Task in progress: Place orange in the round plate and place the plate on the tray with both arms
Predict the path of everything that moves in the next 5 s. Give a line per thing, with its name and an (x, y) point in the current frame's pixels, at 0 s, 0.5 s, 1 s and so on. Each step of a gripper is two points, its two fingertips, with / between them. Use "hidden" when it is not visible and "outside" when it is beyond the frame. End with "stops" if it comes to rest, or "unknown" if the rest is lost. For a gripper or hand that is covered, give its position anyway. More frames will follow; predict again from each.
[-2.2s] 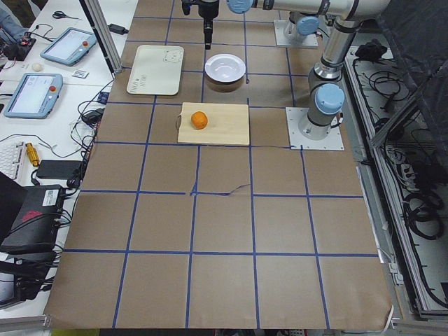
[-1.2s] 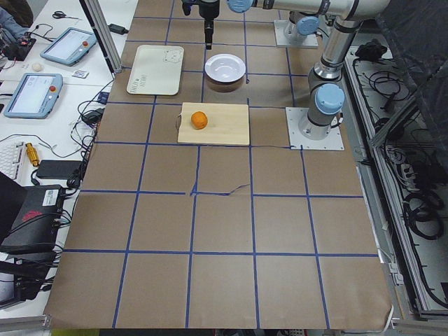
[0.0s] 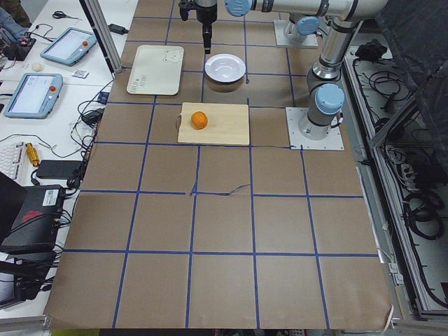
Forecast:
orange: (199, 120) (199, 120) (199, 120) (199, 120) (199, 120) (199, 120) (197, 117) (198, 107) (203, 85) (209, 63) (217, 62)
robot's left gripper: (208, 54)/(208, 40) (205, 59)/(206, 45) (194, 81)/(196, 67) (194, 108)/(190, 94) (202, 120)/(196, 108) (202, 125)/(196, 113) (201, 125)/(197, 115) (195, 118)/(192, 108) (196, 94)/(196, 84) (206, 70)/(209, 61) (217, 62)/(220, 53)

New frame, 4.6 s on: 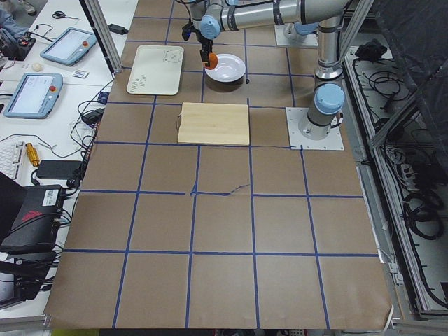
orange: (210, 61) (218, 62) (226, 63) (228, 67) stops
robot's left gripper: (208, 68)/(210, 59) (218, 62)/(221, 54) (226, 70)/(228, 61) (228, 72)/(230, 63) (227, 72)/(229, 61) (220, 58)/(222, 46) (214, 46)/(216, 32) (206, 52)/(207, 38) (204, 57)/(205, 43) stops
robot's right gripper: outside outside outside outside outside outside (217, 2)/(218, 0) (218, 18)/(218, 19) (216, 30)/(217, 35) (215, 36)/(216, 43) (215, 42)/(216, 48)

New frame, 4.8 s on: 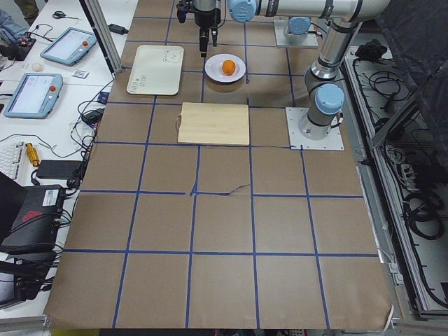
orange: (228, 67) (228, 67) (228, 67) (228, 67) (228, 67) (228, 66) (216, 59) (205, 53) (192, 48) (175, 51) (164, 54)
white round plate: (225, 68) (225, 68) (225, 68) (225, 67) (224, 67) (224, 66) (215, 60) (207, 54) (195, 50) (175, 53) (162, 57)
robot's right gripper: (215, 40)/(216, 46) (217, 46)/(217, 51) (218, 53)/(218, 56) (219, 56)/(219, 59) (220, 58)/(220, 60) (220, 60)/(220, 61) (218, 59)/(218, 59) (212, 52)/(212, 52) (195, 42)/(194, 42) (176, 44)/(176, 45) (163, 49)/(163, 50)

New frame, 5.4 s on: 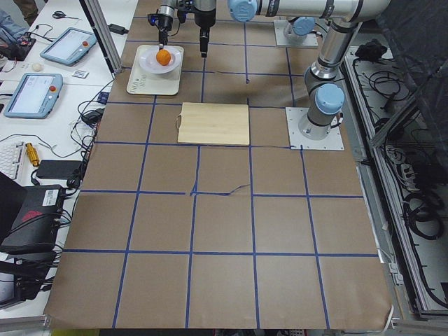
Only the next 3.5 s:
robot's right gripper: (162, 52)/(162, 53) (163, 56)/(163, 56) (162, 54)/(164, 56) (160, 42)/(164, 44) (170, 26)/(175, 24) (188, 6)/(193, 0) outside outside

